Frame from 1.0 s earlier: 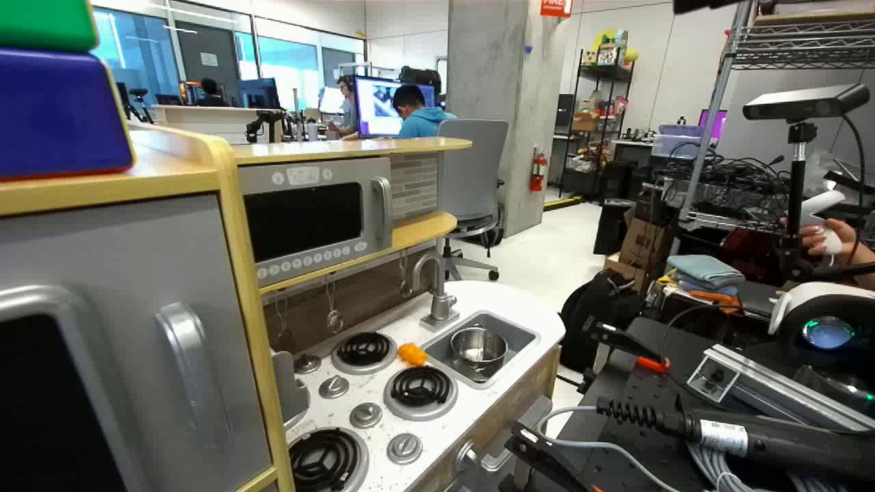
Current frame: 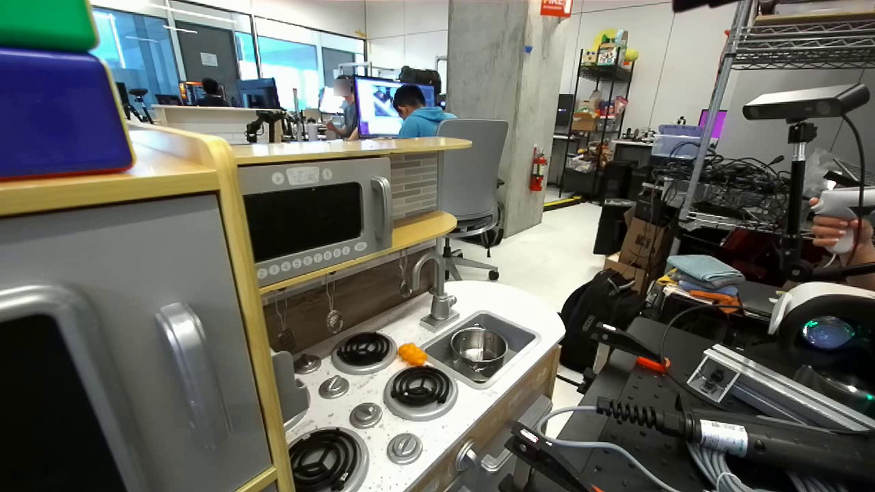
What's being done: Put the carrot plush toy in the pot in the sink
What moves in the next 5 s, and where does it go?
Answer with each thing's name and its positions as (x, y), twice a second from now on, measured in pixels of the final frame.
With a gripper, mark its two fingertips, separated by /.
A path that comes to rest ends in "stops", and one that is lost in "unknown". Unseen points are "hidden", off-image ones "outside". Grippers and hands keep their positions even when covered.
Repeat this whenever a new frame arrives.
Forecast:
gripper: outside/(701, 4) (682, 59)/(626, 80) (571, 186)/(494, 199) (556, 206)/(485, 215) (576, 201)/(525, 222) (575, 202)/(531, 224) (532, 238)/(482, 255) (500, 284)/(449, 291) (493, 288)/(442, 293) (480, 311)/(431, 314) (464, 331)/(420, 336)

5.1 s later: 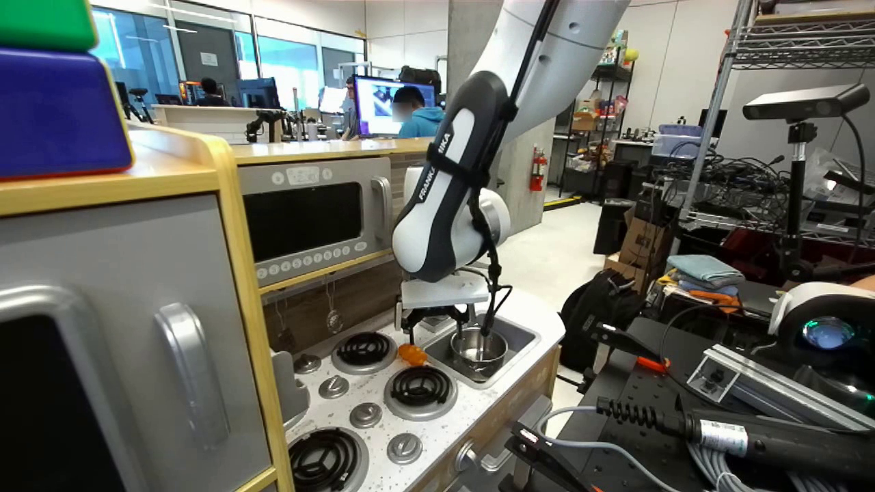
orange carrot plush toy: (412, 355) (412, 355) (421, 353) (423, 344) (437, 331) (470, 333) (476, 337) (476, 349) stops
gripper: (458, 336)/(415, 342) (444, 346)/(402, 350) (440, 353)/(410, 356) (433, 353)/(416, 354) (446, 336)/(429, 336) (483, 340)/(466, 340) (487, 340)/(471, 339) (484, 348)/(468, 345) (487, 347)/(473, 344) (480, 350)/(474, 348) (471, 334)/(471, 334)

